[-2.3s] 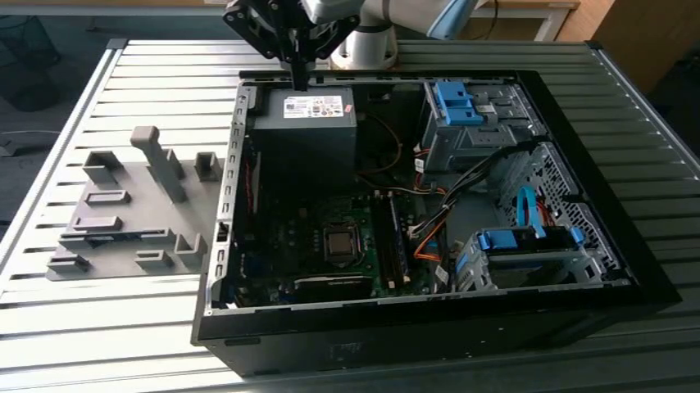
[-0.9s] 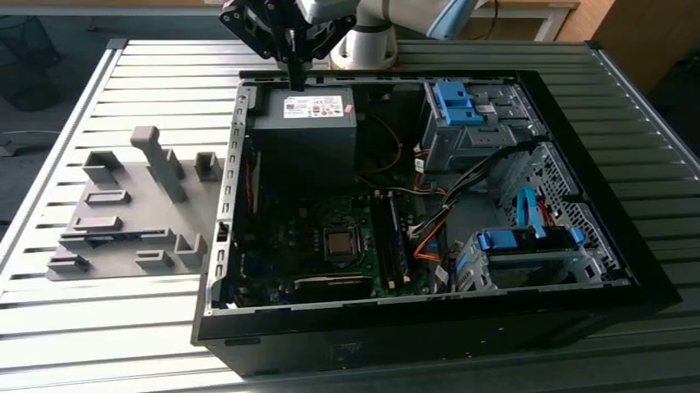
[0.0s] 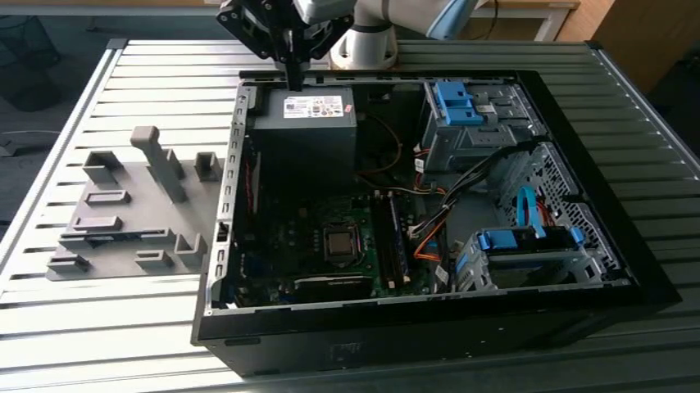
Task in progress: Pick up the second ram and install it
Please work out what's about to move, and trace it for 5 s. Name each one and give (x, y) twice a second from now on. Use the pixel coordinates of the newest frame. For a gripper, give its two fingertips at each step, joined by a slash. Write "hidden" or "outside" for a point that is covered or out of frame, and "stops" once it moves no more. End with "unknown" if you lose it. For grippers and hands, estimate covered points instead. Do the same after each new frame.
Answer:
gripper: (294, 94)/(294, 94) (293, 94)/(292, 94) (291, 94)/(290, 94) (289, 94)/(288, 94) (287, 94)/(287, 94) (285, 94)/(284, 94) (283, 94)/(283, 94) (281, 94)/(280, 94) (279, 95)/(278, 95) stops

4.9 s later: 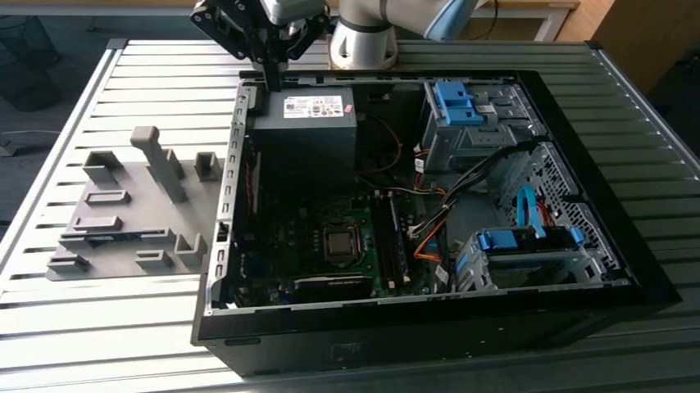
gripper: (274, 95)/(273, 95) (271, 95)/(270, 95) (267, 95)/(267, 95) (264, 95)/(263, 95) (260, 95)/(260, 95) (257, 95)/(256, 95) (253, 96)/(252, 96) (250, 96)/(249, 96) (245, 96)/(244, 96) (239, 96)/(239, 96) (234, 96)/(233, 96)

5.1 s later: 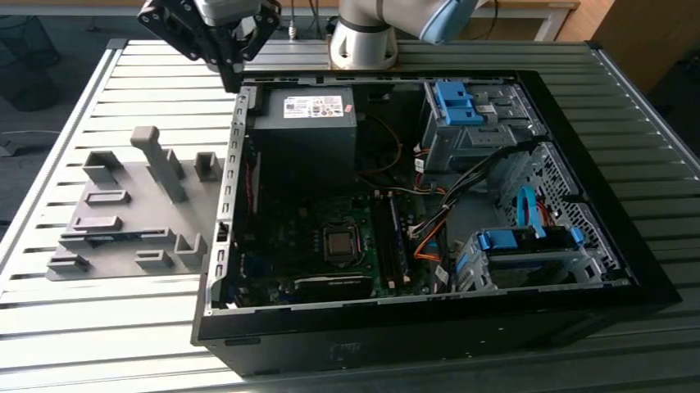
gripper: (233, 96)/(232, 96) (226, 97)/(226, 97) (221, 97)/(220, 97) (215, 97)/(215, 97) (213, 97)/(212, 97) (212, 97)/(212, 97) (212, 97)/(211, 97) (202, 98)/(202, 98) (190, 98)/(190, 98) (181, 101)/(181, 101) (173, 107)/(173, 107)

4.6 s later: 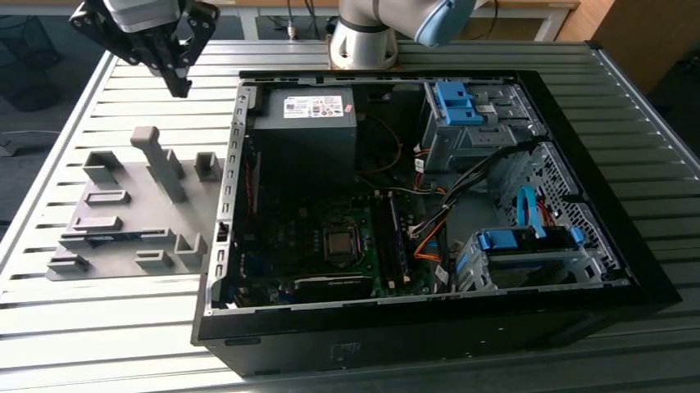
gripper: (180, 102)/(179, 102) (172, 108)/(171, 108) (156, 113)/(156, 113) (145, 115)/(144, 115) (138, 115)/(137, 115) (117, 116)/(117, 116) (105, 120)/(105, 120) (102, 121)/(102, 121) (85, 126)/(84, 126) (69, 133)/(68, 133) (52, 135)/(52, 135)

